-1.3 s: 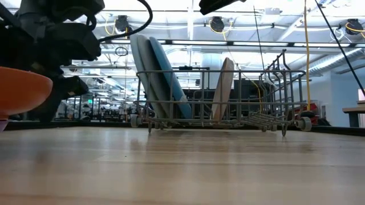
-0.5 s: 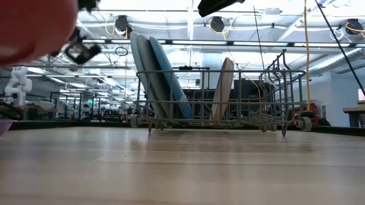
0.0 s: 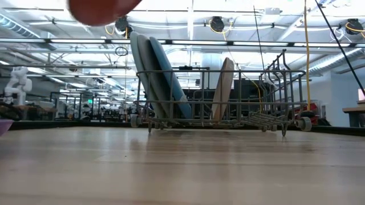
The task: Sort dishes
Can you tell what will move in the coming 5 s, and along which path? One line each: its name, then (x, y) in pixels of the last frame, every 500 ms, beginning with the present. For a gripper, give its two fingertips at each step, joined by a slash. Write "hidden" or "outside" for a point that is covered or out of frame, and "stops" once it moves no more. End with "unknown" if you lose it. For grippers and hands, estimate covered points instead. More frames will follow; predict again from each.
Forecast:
red plate: (108, 0) (130, 3) (152, 5) (175, 8) (183, 5) (192, 0) (216, 0) (221, 0) (210, 14) (193, 20) (197, 22)
robot's left gripper: outside (153, 10)/(153, 10) (152, 11)/(152, 11) (153, 6)/(153, 6) outside outside (152, 2)/outside outside (152, 2)/outside (155, 0)/outside outside
robot's right gripper: outside outside outside outside outside outside outside outside (235, 2)/(236, 2) (220, 9)/(221, 9) (222, 9)/(223, 9)

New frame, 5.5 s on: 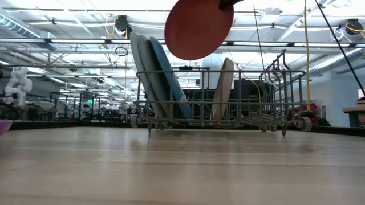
red plate: (199, 24) (198, 24) (201, 24) (199, 34) (194, 26) (201, 13) (203, 28) (202, 43) (198, 55) (194, 62) (192, 67)
gray wire dish rack: (220, 100) (220, 100) (220, 100) (220, 100) (220, 100) (220, 100) (220, 100) (220, 100) (218, 100) (213, 100) (209, 100)
blue plate: (170, 79) (170, 79) (170, 79) (170, 79) (170, 79) (170, 79) (170, 79) (170, 79) (166, 79) (160, 78) (157, 78)
beige plate: (222, 91) (222, 91) (222, 91) (222, 91) (222, 91) (222, 91) (222, 91) (222, 91) (221, 91) (218, 90) (214, 90)
gray-green plate: (158, 77) (158, 77) (158, 77) (158, 77) (158, 77) (158, 77) (158, 77) (158, 77) (155, 77) (150, 77) (147, 77)
gray-green plate: (149, 76) (149, 76) (149, 76) (149, 76) (149, 76) (149, 76) (149, 76) (149, 76) (146, 76) (142, 76) (139, 76)
robot's left gripper: outside (186, 12)/(187, 16) (187, 10)/(187, 10) (188, 16)/(188, 17) (185, 10)/(185, 10) (193, 5)/(192, 5) (200, 19)/(200, 19) (203, 41)/(203, 41) (197, 50)/(197, 50) (192, 57)/(192, 57) (193, 58)/(192, 58)
robot's right gripper: (222, 8)/(223, 8) (222, 6)/(223, 6) (222, 5)/(223, 5) outside outside outside (213, 13)/(213, 13) (207, 29)/(207, 29) (203, 38)/(203, 38) (199, 55)/(199, 55) (197, 65)/(197, 65)

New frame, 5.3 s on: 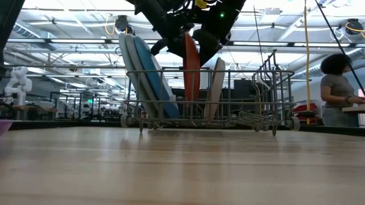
red plate: (192, 68) (190, 76) (189, 80) (186, 82) (181, 83) (177, 85) (172, 86) stops
gray wire dish rack: (209, 100) (209, 100) (209, 100) (205, 100) (200, 100) (197, 100) stops
blue plate: (157, 78) (157, 78) (155, 78) (152, 78) (147, 77) stops
beige plate: (214, 90) (214, 90) (214, 90) (211, 90) (207, 90) stops
gray-green plate: (147, 77) (147, 77) (146, 77) (142, 77) (138, 77) stops
gray-green plate: (139, 76) (139, 76) (138, 76) (134, 76) (130, 76) stops
robot's left gripper: (191, 60)/(191, 60) (191, 60)/(188, 62) (190, 59)/(186, 63) (179, 67)/(174, 70) (175, 63)/(170, 67) (169, 43)/(165, 47) (166, 22)/(166, 23) (169, 19)/(171, 15) (175, 13)/(178, 8) (178, 12)/(180, 7) (175, 18)/(179, 14)
robot's right gripper: (198, 66)/(198, 66) (198, 66)/(198, 66) (198, 66)/(198, 66) (198, 65)/(198, 65) (198, 65)/(198, 65) (197, 65)/(197, 65) (195, 62)/(195, 62) (193, 55)/(195, 54) (199, 21)/(203, 18) outside (240, 7)/(244, 7)

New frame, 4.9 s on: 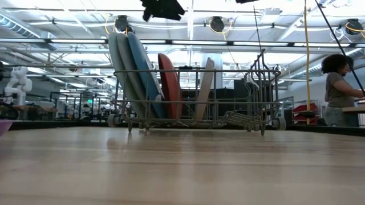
robot's left gripper: (181, 19)/(184, 14) (164, 33)/(169, 28) (167, 38)/(174, 31) (163, 45)/(172, 39) (163, 60)/(173, 55) (150, 59)/(161, 54) (167, 35)/(177, 28) (183, 34)/(184, 33) (166, 44)/(166, 44) (167, 49)/(168, 49) (158, 57)/(166, 55)
robot's right gripper: (237, 2)/(241, 3) (241, 16)/(245, 17) (244, 13)/(248, 13) (251, 8)/(255, 8) (262, 0)/(265, 1) outside/(266, 0) outside/(266, 1) stops

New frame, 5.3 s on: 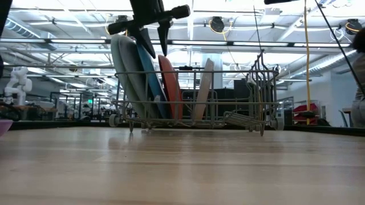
red plate: (171, 88) (172, 88) (174, 80) (170, 63) (183, 51) (186, 39) (177, 40) (177, 56) (175, 65) (172, 72) (168, 78)
gray wire dish rack: (197, 101) (197, 101) (189, 101) (185, 101) (184, 101) (184, 101) (184, 101) (184, 101) (180, 101) (175, 101) (169, 101)
blue plate: (151, 77) (151, 77) (145, 79) (142, 80) (141, 80) (141, 80) (141, 80) (141, 80) (139, 80) (135, 81) (132, 81)
beige plate: (203, 91) (203, 91) (198, 91) (194, 91) (194, 91) (194, 91) (194, 91) (194, 91) (191, 91) (187, 91) (183, 91)
gray-green plate: (139, 77) (139, 77) (136, 79) (133, 79) (133, 79) (133, 79) (133, 79) (133, 79) (130, 79) (127, 80) (123, 80)
gray-green plate: (131, 77) (131, 77) (129, 78) (126, 79) (125, 79) (125, 79) (125, 79) (125, 79) (123, 79) (120, 79) (116, 80)
robot's left gripper: (155, 58)/(165, 56) (159, 60)/(168, 59) (176, 62)/(176, 62) (182, 44)/(182, 44) (196, 31)/(196, 31) (201, 27)/(201, 27) (185, 15)/(185, 15) (174, 34)/(174, 34) (170, 46)/(170, 46) (166, 56)/(166, 56) (166, 56)/(166, 56)

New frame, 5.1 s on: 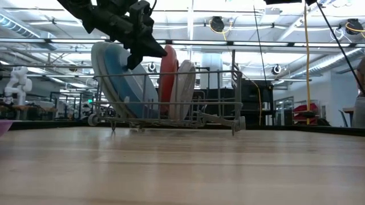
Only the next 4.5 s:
red plate: (168, 80) (169, 84) (169, 85) (169, 85) (168, 85) (164, 87) (161, 88) stops
robot's left gripper: (165, 56)/(165, 56) (162, 45)/(163, 39) (162, 21)/(162, 15) (167, 17)/(167, 11) (184, 32)/(184, 31) (187, 53)/(187, 53) (181, 58)/(181, 58) (157, 59)/(157, 59) (157, 52)/(157, 52) (151, 4)/(151, 4)
robot's right gripper: outside/(266, 3) outside/(266, 3) outside outside/(248, 0) outside/(242, 1) (238, 1)/(242, 2) (237, 3)/(242, 4) (237, 4)/(242, 4) (237, 4)/(242, 4) (229, 5)/(232, 6)

